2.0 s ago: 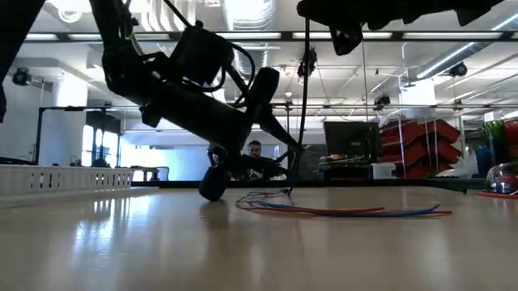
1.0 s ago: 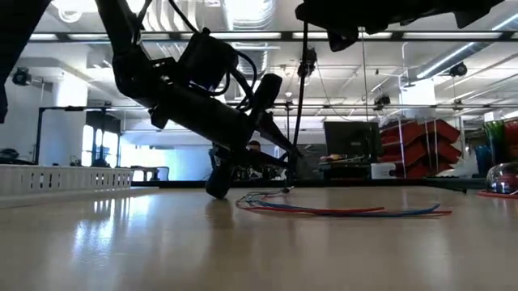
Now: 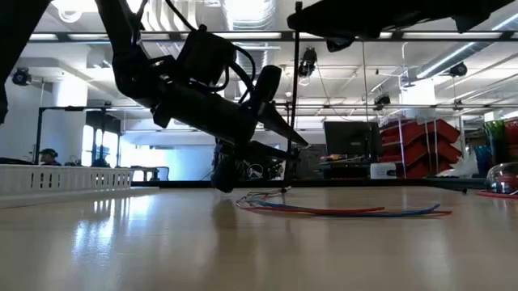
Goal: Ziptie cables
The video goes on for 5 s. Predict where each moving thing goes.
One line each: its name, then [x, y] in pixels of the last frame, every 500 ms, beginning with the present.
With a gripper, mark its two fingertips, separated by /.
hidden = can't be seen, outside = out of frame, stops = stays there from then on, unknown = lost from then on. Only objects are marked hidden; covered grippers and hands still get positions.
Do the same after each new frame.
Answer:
black zip tie: [295, 95] [297, 91] [300, 92] [301, 83] [302, 57] [300, 42] [295, 42] [293, 43] [291, 46] stops
left gripper: [308, 145]/[299, 159] [307, 148]/[298, 158] [304, 152]/[295, 160] [303, 135]/[297, 140] [301, 89]/[298, 92] [298, 59]/[296, 62] [291, 55]/[289, 59] [290, 54]/[289, 58] [290, 54]/[290, 58] [290, 56]/[289, 60] [289, 59]/[288, 63]
right gripper: [287, 19]/[289, 25] [291, 18]/[292, 24] [295, 20]/[297, 27] [299, 17]/[300, 23] [305, 7]/[306, 8] [306, 0]/[308, 1] [300, 0]/[301, 2] [298, 0]/[300, 4] [295, 6]/[297, 12] stops

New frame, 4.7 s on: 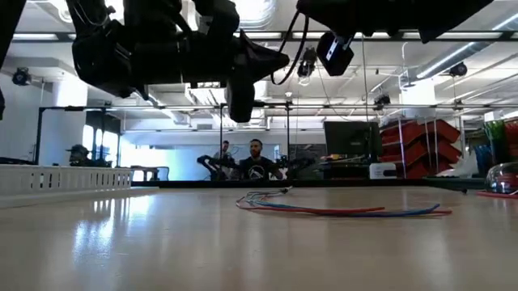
black zip tie: [291, 47] [289, 50] [288, 52] [288, 52] [289, 52] [287, 58] [289, 68] stops
left gripper: [290, 57]/[288, 61] [289, 59]/[288, 63] [290, 58]/[289, 62] [292, 53]/[291, 57] [295, 47]/[293, 51] [295, 44]/[294, 49] [298, 43]/[296, 50] [297, 46]/[295, 58] [296, 53]/[295, 68] [295, 67]/[295, 78] [295, 73]/[295, 77]
right gripper: [296, 5]/[298, 11] [292, 9]/[294, 15] [289, 15]/[291, 20] [288, 21]/[289, 26] [287, 27]/[288, 32] [284, 34]/[286, 40] [284, 44]/[285, 50] [284, 49]/[285, 55] stops

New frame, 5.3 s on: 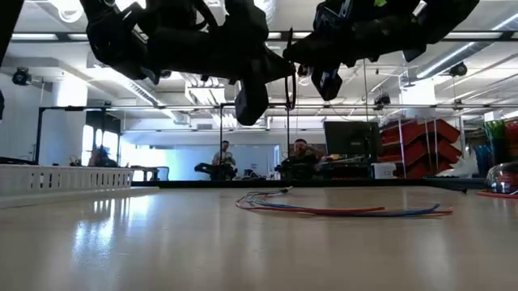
black zip tie: [290, 70] [288, 74] [289, 74] [290, 74] [290, 74] [289, 74] [292, 74] [291, 75] [295, 70] [313, 91] [317, 87]
left gripper: [295, 67]/[295, 71] [293, 66]/[292, 70] [295, 63]/[294, 67] [292, 69]/[291, 73] [291, 67]/[290, 72] [292, 59]/[291, 63] [293, 57]/[292, 61] [291, 53]/[290, 57] [277, 43]/[276, 48] [318, 11]/[316, 16] [340, 33]/[338, 38]
right gripper: [282, 52]/[284, 57] [282, 53]/[283, 59] [282, 53]/[283, 59] [282, 53]/[283, 59] [282, 53]/[283, 59] [282, 53]/[283, 59] [283, 52]/[285, 58] [285, 51]/[286, 57] [289, 42]/[291, 48] [298, 69]/[300, 73] [298, 69]/[301, 72]

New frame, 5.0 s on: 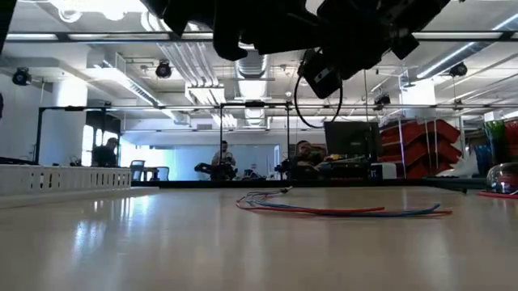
black zip tie: [317, 87] [322, 84] [317, 78] [303, 74] [277, 74] [237, 99] [220, 126] [226, 136] [231, 168] [220, 170] [227, 168]
bundle of red, blue and white wires: [324, 207] [324, 207] [324, 207] [324, 207] [324, 207] [324, 207] [324, 207] [324, 207] [323, 207] [320, 208] [312, 210]
left gripper: [340, 33]/[338, 38] [344, 35]/[342, 40] [339, 30]/[338, 35] [321, 30]/[319, 35] [282, 37]/[280, 42] [229, 65]/[227, 70] [210, 100]/[208, 104] [217, 106]/[215, 110] [213, 147]/[211, 151] [202, 151]/[200, 156] [209, 147]/[207, 151]
right gripper: [298, 69]/[301, 72] [298, 70]/[303, 72] [298, 70]/[305, 70] [302, 67]/[310, 67] [313, 59]/[321, 61] [305, 91]/[307, 102] [281, 170]/[299, 180] [278, 175]/[291, 187] [271, 183]/[284, 193] [254, 193]/[261, 194] [234, 176]/[242, 178]

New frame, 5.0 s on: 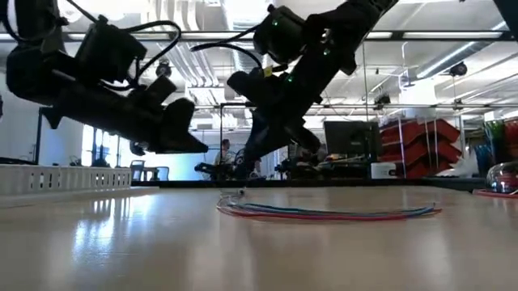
black zip tie: [227, 168] [227, 170] [227, 171] [227, 171] [227, 171] [228, 171] [231, 172] [233, 172] [239, 172] stops
bundle of red, blue and white wires: [312, 210] [312, 210] [312, 210] [317, 210] [326, 211] [332, 210] [323, 207] [313, 203] stops
left gripper: [209, 147]/[207, 151] [207, 152]/[205, 157] [206, 155]/[204, 159] [206, 155]/[204, 160] [206, 156]/[204, 160] [206, 156]/[204, 161] stops
right gripper: [234, 176]/[242, 178] [230, 176]/[242, 183] [218, 188]/[242, 192] [220, 193]/[246, 194] [237, 188]/[252, 190] [248, 181]/[256, 183] [240, 165]/[246, 167] [232, 149]/[237, 152] [227, 150]/[232, 154] [224, 170]/[229, 173] [246, 188]/[252, 190]

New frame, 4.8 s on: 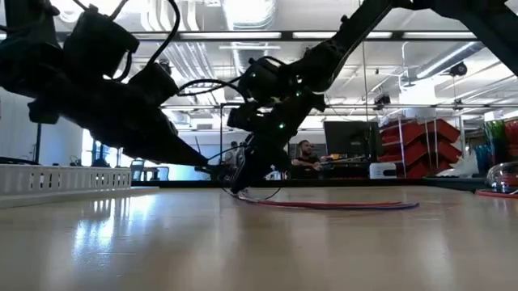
black zip tie: [242, 171] [240, 172] [239, 173] [232, 174] [224, 173] [219, 171] stops
left gripper: [208, 159]/[206, 165] [203, 158]/[202, 165] [203, 162]/[201, 168] [197, 167]/[195, 172] [190, 163]/[187, 168] [186, 156]/[183, 162] stops
right gripper: [231, 191]/[236, 193] [270, 184]/[276, 185] [276, 185]/[282, 186] [279, 189]/[286, 191] [298, 192]/[305, 193] [313, 191]/[319, 192] [317, 191]/[324, 193] [336, 188]/[343, 189] [343, 189]/[350, 190] [344, 192]/[352, 193] [357, 192]/[365, 193]

